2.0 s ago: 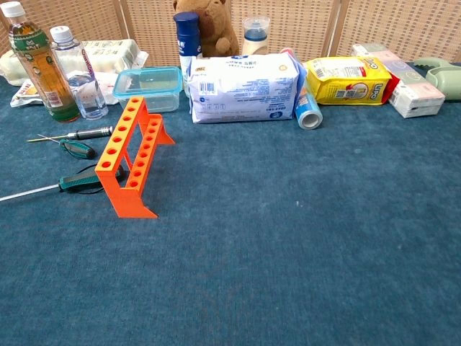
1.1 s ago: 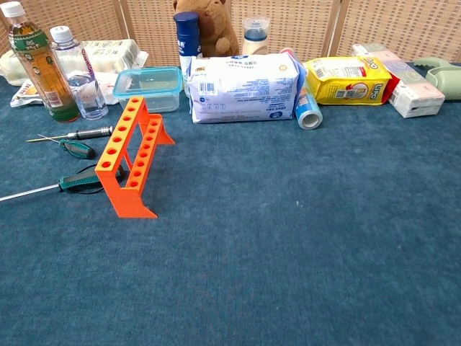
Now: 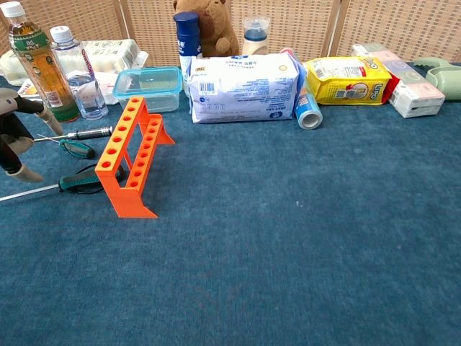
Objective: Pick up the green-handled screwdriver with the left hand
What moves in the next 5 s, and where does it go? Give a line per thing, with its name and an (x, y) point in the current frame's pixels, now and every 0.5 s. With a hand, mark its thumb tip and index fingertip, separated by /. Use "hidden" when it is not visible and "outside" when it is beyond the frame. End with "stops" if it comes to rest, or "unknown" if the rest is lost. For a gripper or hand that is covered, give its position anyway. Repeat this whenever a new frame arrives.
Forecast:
large green-handled screwdriver: (76, 182) (76, 182) (76, 182) (76, 183) (76, 184) (76, 186) (64, 181) (52, 156) (43, 128) (15, 99) (23, 63)
left robot hand: (42, 180)/(61, 133) (76, 190)/(91, 146) (91, 195)/(103, 154) (97, 193)/(104, 155) (101, 188)/(104, 156) (102, 189)/(104, 159) (87, 183)/(96, 160) (63, 157)/(75, 131) (34, 125)/(50, 99) (0, 83)/(14, 56) (0, 35)/(7, 4)

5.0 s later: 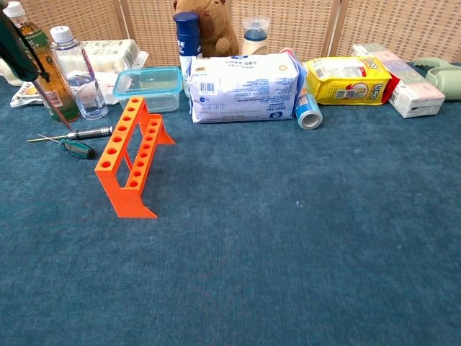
large green-handled screwdriver: (23, 63) (38, 75) (25, 92) (31, 81) (43, 79) (46, 83) (49, 86) (54, 92) (60, 99) (65, 106) (88, 137)
left robot hand: (0, 35)/(7, 4) (0, 49)/(22, 18) outside outside (3, 59)/(33, 23) (10, 66)/(40, 30) (18, 70)/(46, 36) (27, 77)/(53, 45) (37, 87)/(59, 57) (43, 94)/(66, 65) (42, 81)/(73, 60)

